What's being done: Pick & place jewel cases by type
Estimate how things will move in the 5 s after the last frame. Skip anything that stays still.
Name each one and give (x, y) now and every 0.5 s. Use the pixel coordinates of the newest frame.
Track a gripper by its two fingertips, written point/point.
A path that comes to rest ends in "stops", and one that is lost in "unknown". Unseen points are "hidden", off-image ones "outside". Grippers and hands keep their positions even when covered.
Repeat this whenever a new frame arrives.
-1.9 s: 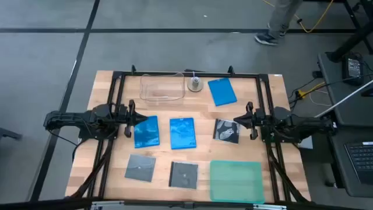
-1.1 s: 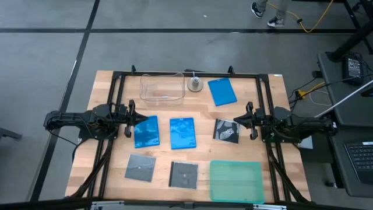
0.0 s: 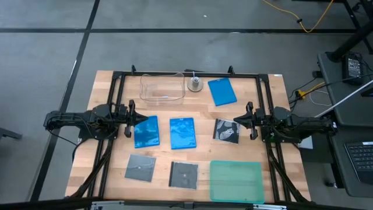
robot's left gripper: (149, 119)/(149, 119) (149, 117)/(149, 118) (148, 111)/(148, 111) (144, 105)/(144, 105) (141, 91)/(141, 91) (147, 92)/(147, 92) (158, 107)/(158, 107) (160, 123)/(160, 123) (161, 127)/(163, 128) (166, 132)/(170, 134) (168, 135)/(173, 137)
robot's right gripper: (234, 120)/(234, 119) (234, 120)/(234, 119) (235, 118)/(235, 118) (240, 107)/(240, 106) (227, 97)/(227, 96) (215, 101)/(215, 101) (208, 117)/(208, 117) (203, 124)/(203, 124) (201, 129)/(201, 129) stops

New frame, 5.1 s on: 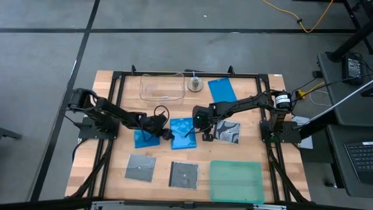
blue Blu-ray case: (183, 133) (185, 132) (184, 132) (185, 131) (187, 130) (189, 129) (188, 128) (185, 129) (185, 130) (185, 131) (186, 124)
robot's left gripper: (169, 136)/(174, 137) (172, 134)/(177, 136) (173, 132)/(177, 134) (174, 129)/(179, 131) (181, 126)/(184, 128) (180, 123)/(184, 125) (182, 122)/(186, 124) (178, 122)/(183, 124) (177, 127)/(179, 129) (178, 128)/(179, 129) (179, 121)/(179, 121)
robot's right gripper: (200, 132)/(200, 132) (198, 132)/(198, 132) (197, 133)/(197, 133) (197, 131)/(197, 131) (195, 130)/(195, 130) (195, 131)/(195, 131) (195, 131)/(195, 131) (195, 131)/(195, 131) (195, 131)/(195, 131) (196, 130)/(196, 130) (201, 116)/(201, 116)

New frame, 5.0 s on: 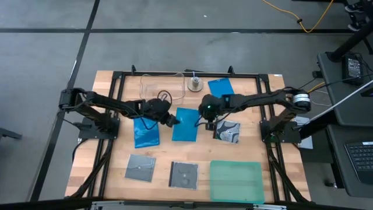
blue Blu-ray case: (186, 124) (183, 107) (174, 98) (170, 95) (169, 90) (168, 83) (166, 72) (169, 73) (169, 78) (170, 82) (172, 86)
robot's left gripper: (179, 121)/(179, 121) (173, 105)/(173, 105) (163, 97)/(163, 97) (160, 95)/(160, 96) (160, 90)/(160, 90) (157, 81)/(157, 82) (157, 73)/(157, 74) (157, 75)/(157, 76) (157, 81)/(158, 82) (160, 87)/(160, 88) (160, 89)/(161, 90)
robot's right gripper: (201, 116)/(201, 116) (211, 99)/(212, 99) (224, 98)/(224, 97) stops

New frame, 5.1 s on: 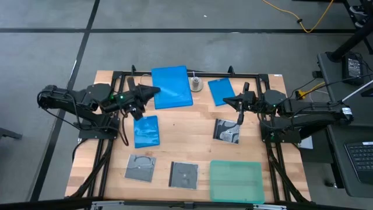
blue Blu-ray case: (172, 87) (173, 87) (174, 92) (175, 97) (174, 98) (173, 96) (172, 91) (172, 89) (175, 97) (180, 113) (181, 115)
robot's left gripper: (160, 89)/(161, 90) (161, 86)/(162, 88) (164, 93)/(164, 95) (164, 97)/(164, 97) (163, 97)/(162, 97) (162, 93)/(162, 93) (162, 89)/(162, 89) (162, 88)/(162, 88) (165, 97)/(165, 98) (172, 109)/(172, 110) (173, 111)/(173, 111)
robot's right gripper: (223, 99)/(223, 99) (223, 99)/(223, 99) (223, 100)/(223, 100) (222, 102)/(222, 102) (222, 104)/(222, 104) (222, 105)/(222, 105) (219, 97)/(220, 94) (207, 93)/(208, 88) (201, 90)/(201, 85) (200, 94)/(200, 91) (194, 102)/(193, 99)

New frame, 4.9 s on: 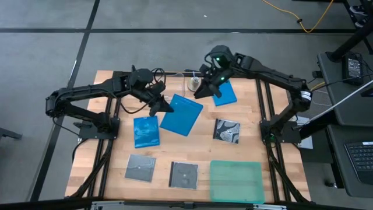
blue Blu-ray case: (181, 115) (182, 115) (183, 120) (186, 123) (188, 119) (186, 118) (201, 112) (220, 121) (228, 146) (232, 164) (231, 165)
robot's left gripper: (173, 110)/(173, 111) (173, 111)/(173, 111) (176, 116)/(176, 117) (178, 117)/(178, 117) (180, 113)/(180, 114) (178, 112)/(178, 113) (168, 102)/(168, 103) (161, 98)/(160, 100) (158, 100)/(157, 102) (158, 101)/(157, 103) (163, 110)/(160, 112)
robot's right gripper: (195, 99)/(194, 97) (191, 109)/(190, 106) (191, 109)/(190, 107) (192, 111)/(190, 108) (191, 112)/(191, 110) (191, 110)/(191, 109) (204, 105)/(205, 104) (232, 107)/(233, 106) (235, 139)/(236, 138) (234, 165)/(236, 164) (239, 164)/(240, 163)

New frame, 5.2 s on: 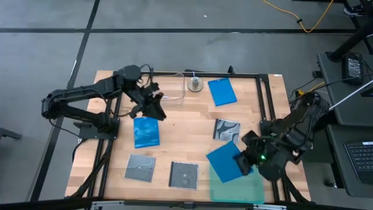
blue Blu-ray case: (230, 162) (221, 127) (223, 110) (223, 106) (223, 105) (216, 101) (214, 100) (212, 99) (212, 101) (211, 116) (209, 126)
robot's left gripper: (166, 119)/(164, 121) (186, 107)/(185, 110) (202, 106)/(200, 109) (205, 105)/(203, 107) (199, 94)/(196, 96) (201, 96)/(198, 99) (200, 99)/(199, 100) (198, 99)/(198, 99) (199, 101)/(198, 102) (197, 115)/(197, 115) (195, 124)/(195, 125)
robot's right gripper: (233, 158)/(234, 157) (231, 121)/(232, 120) (232, 108)/(233, 108) (230, 109)/(231, 108) (232, 107)/(233, 106) (224, 103)/(226, 102) (221, 101)/(222, 100) (223, 105)/(224, 103) (241, 96)/(243, 93) (242, 106)/(243, 101) (224, 118)/(225, 111)

